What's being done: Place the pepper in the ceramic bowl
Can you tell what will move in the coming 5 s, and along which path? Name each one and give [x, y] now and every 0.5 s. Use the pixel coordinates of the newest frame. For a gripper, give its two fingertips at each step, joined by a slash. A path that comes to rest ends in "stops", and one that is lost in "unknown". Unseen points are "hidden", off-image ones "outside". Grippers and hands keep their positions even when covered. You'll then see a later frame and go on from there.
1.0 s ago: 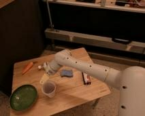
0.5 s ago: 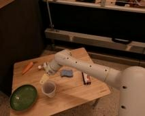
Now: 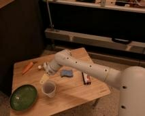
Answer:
robot's right gripper: [47, 72]/[41, 84] [47, 72]/[41, 84] [47, 72]/[41, 84] [46, 68]/[40, 80] [39, 54]/[32, 65] [34, 51]/[25, 60] [36, 52]/[26, 61] [45, 54]/[31, 58] [45, 55]/[30, 58] [43, 54]/[28, 56] [38, 56]/[23, 52]

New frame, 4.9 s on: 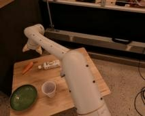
orange pepper: [28, 68] [28, 68] [28, 68] [28, 68] [28, 68] [28, 68] [28, 68] [28, 68] [28, 66] [27, 71] [24, 78]
robot's right gripper: [39, 55]/[23, 52] [37, 58]/[22, 56] [36, 61]/[21, 59] [36, 62]/[21, 62] [35, 63]/[20, 64] [35, 64]/[21, 66] [33, 65]/[23, 67] [30, 66]/[28, 66] [28, 63]/[27, 63] [25, 60]/[24, 60] [19, 72]/[18, 72]

